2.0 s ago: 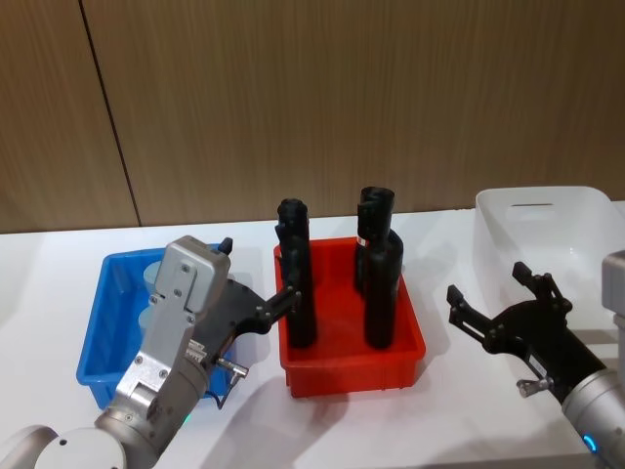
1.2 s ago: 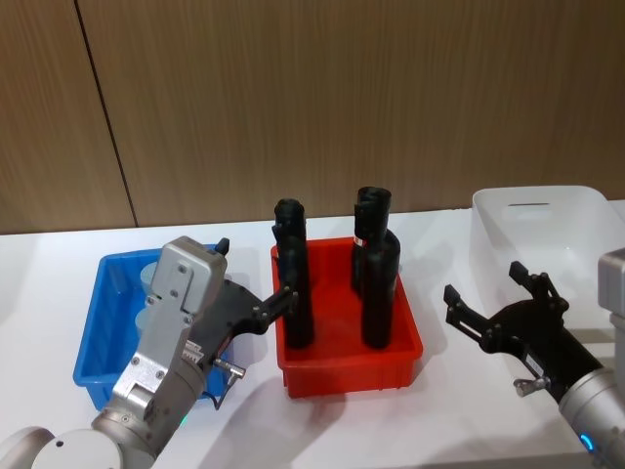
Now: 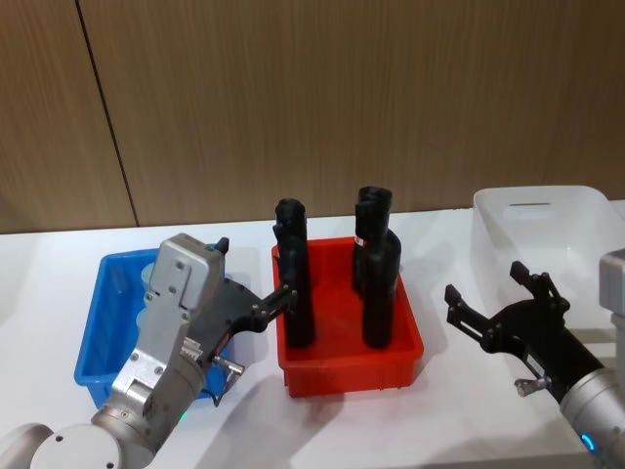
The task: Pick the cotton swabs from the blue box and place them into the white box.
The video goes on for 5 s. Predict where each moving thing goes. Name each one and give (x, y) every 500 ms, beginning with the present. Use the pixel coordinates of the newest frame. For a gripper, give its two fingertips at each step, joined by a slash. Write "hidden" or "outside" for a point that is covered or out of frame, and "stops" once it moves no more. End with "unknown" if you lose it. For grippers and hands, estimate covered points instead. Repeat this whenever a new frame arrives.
cotton swab jar with blue lid: (160, 335) hidden hidden (160, 335) (160, 335) (160, 335) (160, 335) (164, 334) (166, 316) (187, 272) (230, 247)
left gripper: (225, 240)/(289, 291) (192, 256)/(258, 283) (155, 274)/(221, 286) (120, 294)/(185, 297) (116, 304)/(180, 307) (120, 314)/(181, 315) (128, 317)/(186, 318) (142, 315)/(185, 320) (143, 296)/(186, 301) (165, 247)/(207, 258) (207, 218)/(247, 232)

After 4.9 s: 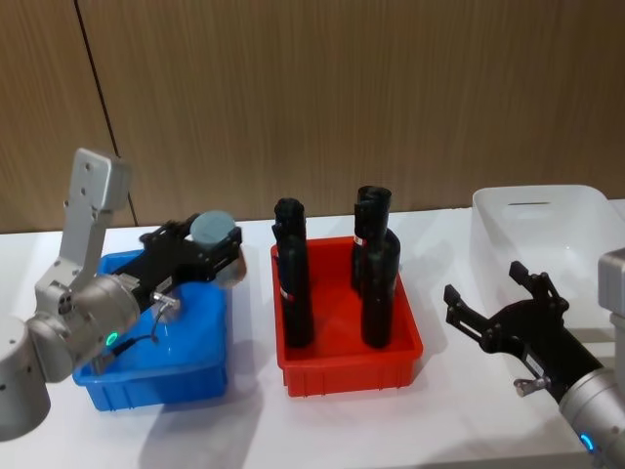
cotton swab jar with blue lid: (220, 248) (270, 241) (320, 234) (353, 229) (360, 228) (366, 228) (367, 228) (370, 228) (369, 226) stops
left gripper: (195, 220)/(237, 234) (252, 209)/(287, 226) (309, 198)/(337, 218) (346, 191)/(370, 213) (352, 190)/(376, 212) (358, 190)/(382, 211) stops
right gripper: (449, 290)/(516, 267) (450, 290)/(517, 267) (451, 290)/(518, 267) (443, 294)/(506, 266) (419, 302)/(476, 263) (395, 311)/(445, 261) (375, 301)/(424, 250) (363, 282)/(414, 239) (357, 270)/(404, 234) (352, 260)/(395, 231) (348, 250)/(385, 228)

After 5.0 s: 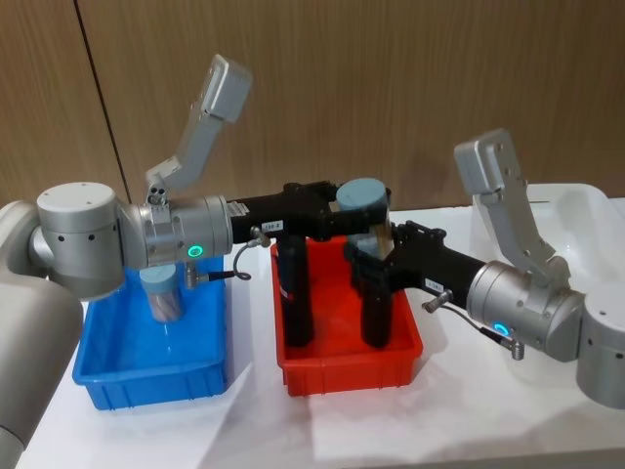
cotton swab jar with blue lid: (366, 223) (367, 223) (382, 227) (426, 231) (484, 230) (543, 229) (557, 303) (566, 322) (559, 322) (562, 323) (565, 323)
left gripper: (358, 190)/(383, 213) (354, 188)/(382, 219) (352, 187)/(383, 220) (351, 188)/(386, 217) (350, 188)/(386, 217) (350, 188)/(385, 218) (350, 188)/(385, 218) (350, 188)/(385, 218) (352, 188)/(387, 218) (346, 193)/(383, 226) (326, 205)/(368, 240)
right gripper: (348, 250)/(385, 228) (349, 251)/(386, 229) (361, 253)/(400, 234) (401, 255)/(444, 241) (460, 251)/(503, 241) (519, 247)/(561, 241) (540, 251)/(593, 243) (547, 237)/(607, 233) (559, 219)/(620, 214) (550, 220)/(613, 214) (518, 243)/(583, 231)

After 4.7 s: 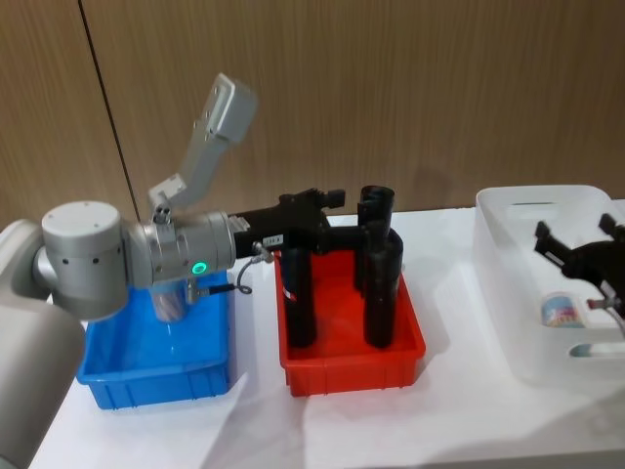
left gripper: (342, 197)/(380, 232) (315, 210)/(360, 245) (288, 223)/(340, 259) (263, 233)/(321, 273) (239, 239)/(302, 287) (230, 241)/(295, 292) stops
right gripper: (541, 227)/(605, 219) (503, 253)/(568, 239) (465, 280)/(531, 259) (449, 290)/(516, 267) (449, 290)/(516, 267) (449, 290)/(516, 267) (433, 285)/(494, 261) (412, 279)/(467, 254) (394, 275)/(443, 248) (379, 272)/(426, 244) (364, 270)/(408, 240)

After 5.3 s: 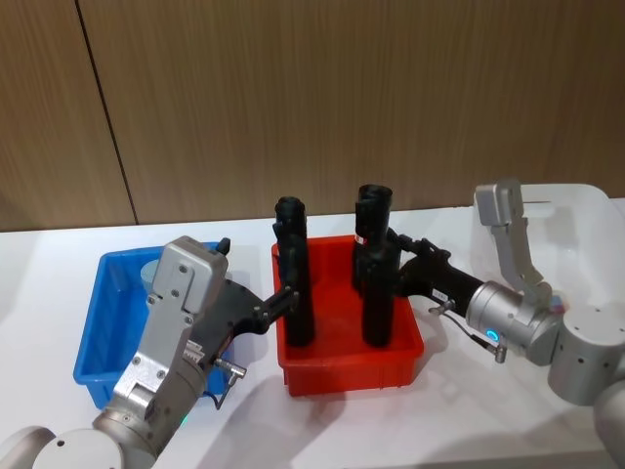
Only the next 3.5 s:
cotton swab jar with blue lid: (559, 322) (559, 322) hidden (559, 322) (559, 322) (559, 322) (551, 319) (547, 318)
black roll of trash bags: (380, 289) (379, 291) (375, 270) (412, 214) (487, 175) (562, 174) (580, 219) (590, 246)
right gripper: (360, 263)/(391, 234) (362, 258)/(389, 240) (359, 238)/(387, 222) (398, 186)/(430, 166) (475, 146)/(508, 128) (548, 142)/(586, 128) (568, 151)/(610, 140) (580, 156)/(623, 148)

